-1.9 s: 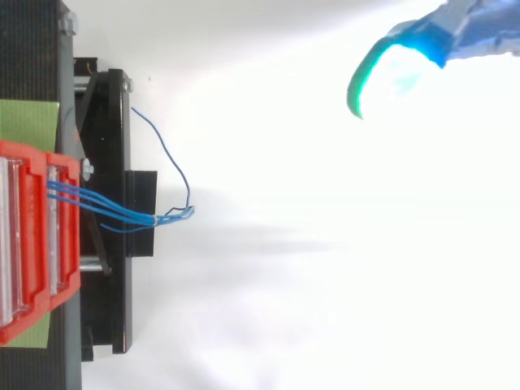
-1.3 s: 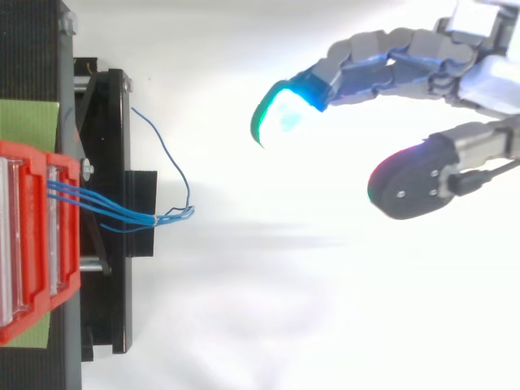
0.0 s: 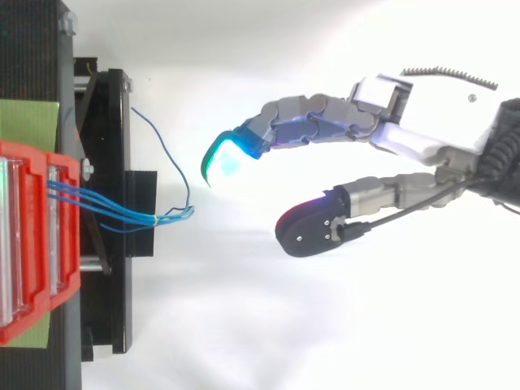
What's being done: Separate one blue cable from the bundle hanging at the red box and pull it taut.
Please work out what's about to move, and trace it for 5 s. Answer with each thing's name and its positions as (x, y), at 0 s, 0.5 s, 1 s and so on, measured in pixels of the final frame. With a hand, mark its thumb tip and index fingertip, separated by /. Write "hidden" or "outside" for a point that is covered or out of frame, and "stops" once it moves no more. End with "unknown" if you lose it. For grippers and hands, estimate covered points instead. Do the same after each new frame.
blue cable bundle: (140, 203) (140, 203) (140, 203) (140, 203) (140, 203) (140, 208) (141, 214) stops
robot hand: (277, 232)/(211, 185) (237, 223)/(186, 184) (197, 214)/(160, 183) (183, 225)/(149, 193) (179, 244)/(152, 210) (175, 251)/(151, 221) (170, 254)/(150, 230) (164, 256)/(145, 234) (158, 253)/(141, 236) (157, 252)/(138, 240) (158, 265)/(135, 245)

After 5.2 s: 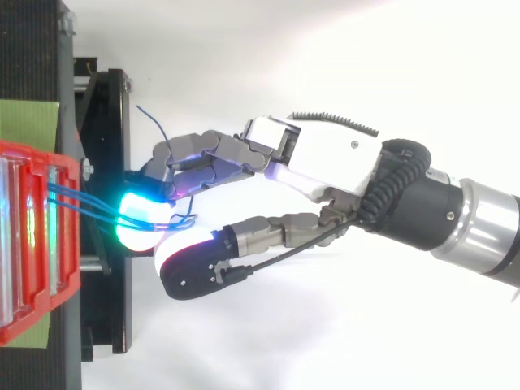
blue cable bundle: (141, 213) (145, 218) (150, 223) (154, 227) (163, 229) (169, 228) (171, 229) stops
robot hand: (158, 271)/(134, 248) (160, 276)/(139, 254) (162, 282)/(144, 260) (163, 288)/(149, 266) (167, 286)/(157, 269) (170, 271)/(165, 268) (171, 276)/(164, 269) (175, 284)/(166, 272) (180, 292)/(168, 276) (186, 302)/(169, 276) (183, 288)/(167, 275)

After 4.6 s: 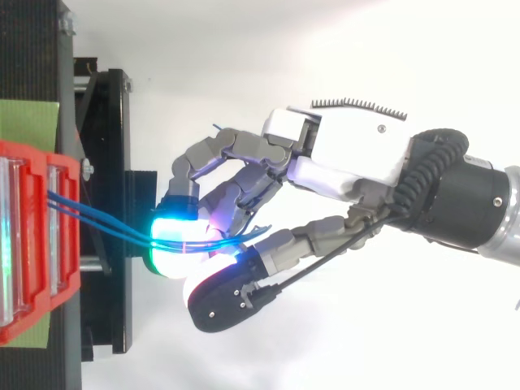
blue cable bundle: (173, 232) (175, 228) (176, 225) (178, 223) (180, 220) (181, 218) (182, 212) stops
robot hand: (187, 304)/(169, 276) (182, 284)/(167, 274) (176, 263)/(165, 272) (177, 260)/(169, 267) (178, 256)/(174, 261) (179, 253)/(178, 256) (182, 252)/(178, 249) (188, 265)/(179, 245) (183, 250)/(179, 245) stops

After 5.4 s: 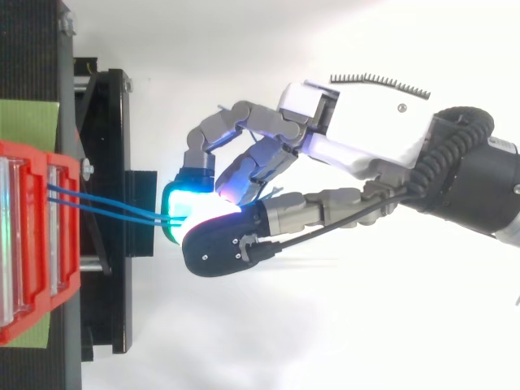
blue cable bundle: (180, 210) (180, 210) (181, 210) (183, 209) (184, 207) (182, 205) (187, 206) (190, 207) (191, 203) (194, 185) (197, 172)
robot hand: (181, 249)/(183, 246) (187, 262)/(187, 247) (189, 267)/(191, 247) (186, 261)/(192, 246) (183, 255)/(193, 245) (180, 236)/(193, 245) (180, 239)/(197, 243) (185, 239)/(199, 238) (194, 237)/(206, 232) (215, 238)/(219, 210) (221, 200)/(227, 190)

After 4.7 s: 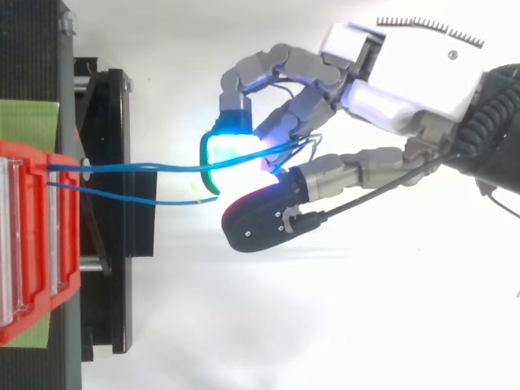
blue cable bundle: (197, 172) (197, 172) (199, 177) (199, 180) (198, 179) (198, 179) (198, 184) stops
robot hand: (222, 225)/(224, 193) (220, 183)/(230, 188) (218, 192)/(231, 191) (222, 215)/(228, 193) (218, 198)/(229, 193) (214, 181)/(230, 193) (219, 203)/(229, 193) (221, 208)/(228, 193) (218, 190)/(228, 192) (217, 196)/(226, 194) (220, 213)/(224, 196)

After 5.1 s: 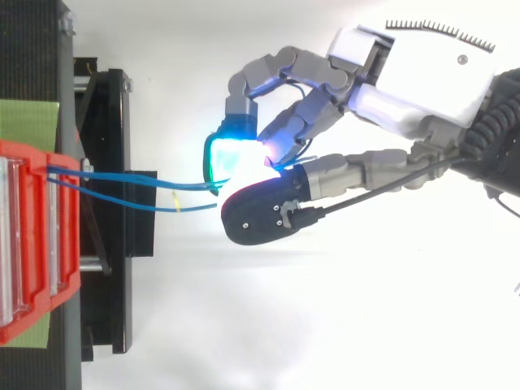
blue cable bundle: (196, 185) (196, 185) (195, 185) (196, 199) (197, 206) (194, 193) (195, 199) (196, 205) (195, 206) (194, 207) (193, 202)
robot hand: (220, 217)/(223, 196) (221, 222)/(220, 197) (214, 197)/(222, 196) (218, 214)/(222, 197) (220, 225)/(222, 198) (219, 218)/(221, 200) (220, 226)/(221, 201) (222, 235)/(220, 202) (226, 241)/(220, 201) (231, 248)/(220, 201) (234, 252)/(218, 200)

